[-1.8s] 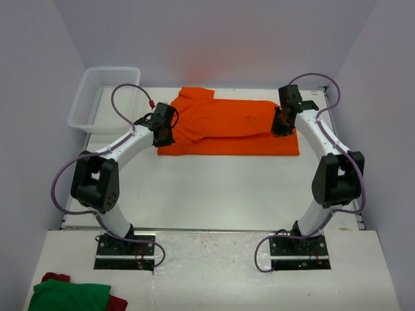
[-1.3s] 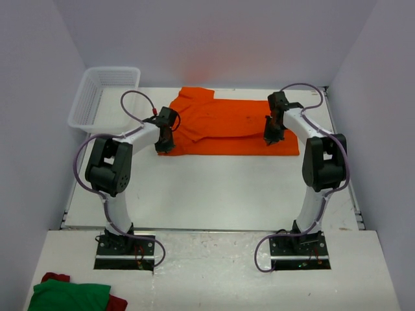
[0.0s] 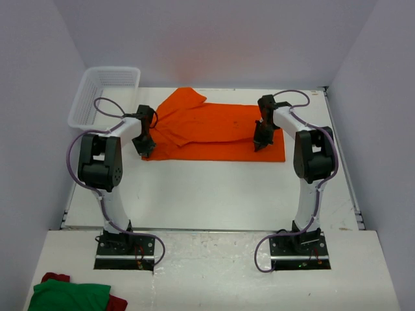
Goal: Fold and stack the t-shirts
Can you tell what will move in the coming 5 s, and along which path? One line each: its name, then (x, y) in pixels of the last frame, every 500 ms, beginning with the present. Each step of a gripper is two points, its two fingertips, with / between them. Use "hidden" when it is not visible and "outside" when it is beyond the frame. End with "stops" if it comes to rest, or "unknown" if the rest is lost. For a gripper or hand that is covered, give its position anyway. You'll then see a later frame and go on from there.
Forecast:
orange t-shirt: (211, 129) (203, 134) (200, 137) (200, 137) (200, 137) (202, 140) (204, 143) (207, 150) (209, 155) stops
robot's left gripper: (147, 157)/(147, 157) (136, 166)/(136, 166) (133, 170)/(133, 170) (133, 170)/(133, 170) (133, 170)/(133, 170) (126, 172)/(126, 172) (127, 164)/(127, 164) (155, 154)/(160, 153) (169, 165)/(173, 164) (173, 169)/(179, 167) (171, 170)/(178, 169)
robot's right gripper: (256, 151)/(256, 151) (256, 158)/(257, 158) (234, 146)/(234, 146) (225, 158)/(225, 158) (230, 164)/(230, 164) (236, 166)/(236, 166) (234, 175)/(234, 175) (229, 174)/(242, 176) (240, 141)/(254, 142) (247, 147)/(261, 149) (247, 151)/(260, 152)

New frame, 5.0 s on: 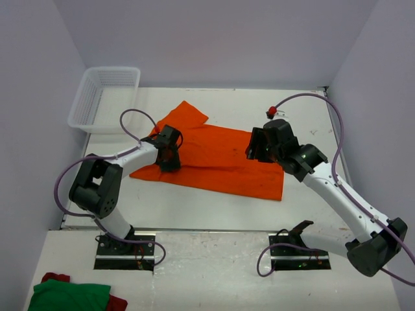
orange t-shirt: (209, 155) (209, 155) (209, 155) (212, 154) (212, 154) (211, 154) (209, 155) (205, 157) (201, 161) stops
robot's left gripper: (171, 171)/(178, 169) (175, 163)/(175, 163) (183, 148)/(183, 148) (175, 143)/(192, 145) (154, 164)/(154, 164) (152, 170)/(152, 170) (147, 171)/(147, 171) (136, 177)/(136, 177) (133, 186)/(133, 186) (148, 180)/(148, 180) (171, 149)/(171, 149)
robot's right gripper: (247, 150)/(261, 152) (244, 151)/(257, 153) (241, 153)/(254, 155) (237, 157)/(249, 158) (237, 158)/(246, 159) (235, 168)/(235, 168) (227, 180)/(227, 180) (229, 184)/(229, 184) (237, 187)/(237, 187) (239, 154)/(245, 154) (266, 134)/(267, 134)

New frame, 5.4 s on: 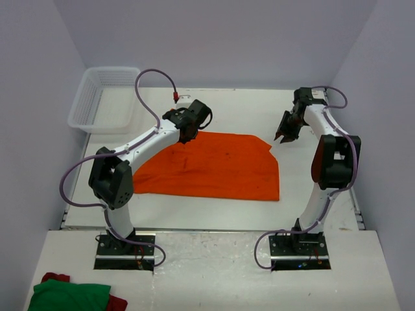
orange t-shirt: (200, 161) (200, 161) (200, 161) (200, 161) (200, 161) (200, 161) (200, 161) (200, 161) (197, 165) (194, 168) (191, 169)
robot's left gripper: (179, 137)/(179, 137) (183, 136)/(183, 136) (186, 137)/(186, 137) (192, 136)/(193, 136) (237, 126)/(241, 128) (243, 155)/(243, 155) (248, 171)/(248, 171) (240, 182)/(240, 182) (231, 191)/(231, 191) (223, 196)/(223, 196) (219, 198)/(219, 198)
robot's right gripper: (275, 140)/(280, 142) (272, 143)/(277, 146) (269, 140)/(274, 144) (268, 142)/(273, 145) (273, 131)/(280, 135) (281, 127)/(281, 127) (280, 131)/(280, 131) (275, 137)/(275, 137) (266, 148)/(272, 150) (267, 166)/(270, 167) (264, 166)/(268, 168)

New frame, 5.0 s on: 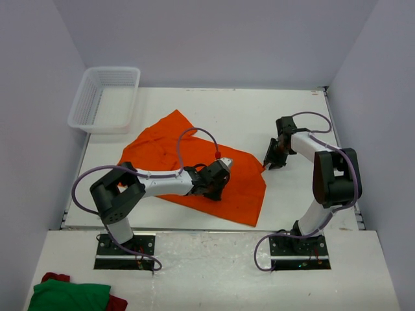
orange t-shirt: (191, 169) (190, 170) (187, 171) (185, 172) (183, 172) (181, 172) (179, 172) (178, 172) (185, 168) (195, 164) (213, 163)
robot's left gripper: (219, 197)/(219, 197) (218, 198)/(218, 198) (213, 198)/(213, 198) (207, 200)/(207, 200) (201, 199)/(201, 199) (198, 199)/(198, 199) (197, 199)/(197, 199) (195, 200)/(195, 200) (204, 196)/(204, 196) (226, 190)/(226, 190) (250, 185)/(250, 185)
robot's right gripper: (264, 166)/(268, 168) (261, 167)/(265, 168) (258, 169)/(263, 171) (254, 175)/(258, 178) (251, 177)/(256, 180) (250, 180)/(254, 183) (245, 178)/(249, 181) (246, 179)/(246, 179) (253, 150)/(253, 150) (265, 151)/(265, 151) (279, 138)/(279, 138)

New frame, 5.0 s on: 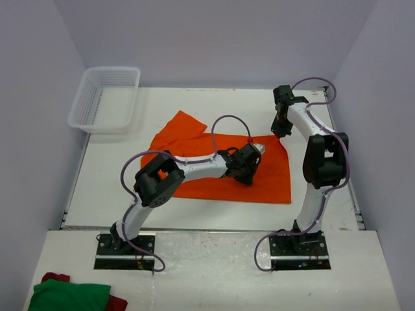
orange t-shirt: (214, 163) (207, 158) (205, 156) (205, 156) (205, 157) (206, 160) (208, 163) (211, 163) stops
robot's left gripper: (251, 184)/(251, 184) (226, 162)/(239, 166) (239, 164)/(246, 167) (244, 167)/(244, 167) (237, 180)/(237, 180) (254, 195)/(254, 195) (269, 203)/(269, 203) (279, 203)/(279, 203) (274, 196)/(276, 197) (263, 172)/(267, 176) (192, 106)/(206, 109)

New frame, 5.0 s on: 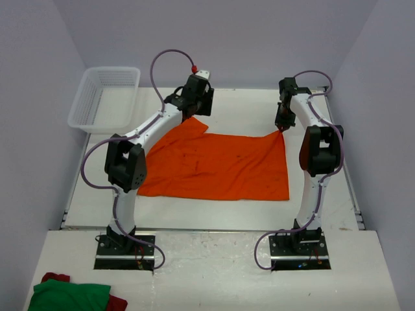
robot's left gripper: (196, 108)/(209, 111) (178, 111)/(190, 112) (176, 109)/(186, 110) (180, 113)/(185, 114) (183, 113)/(183, 113) (177, 108)/(177, 108) (180, 103)/(180, 103) (170, 102)/(170, 102) (168, 108)/(168, 108) (167, 111)/(167, 111) (163, 123)/(163, 123)
robot's right gripper: (282, 131)/(282, 131) (279, 134)/(279, 134) (279, 134)/(279, 134) (279, 134)/(279, 134) (279, 134)/(279, 134) (281, 129)/(281, 129) (282, 125)/(282, 125) (283, 126)/(283, 126) (282, 131)/(282, 131) (284, 134)/(284, 134) (285, 139)/(285, 139)

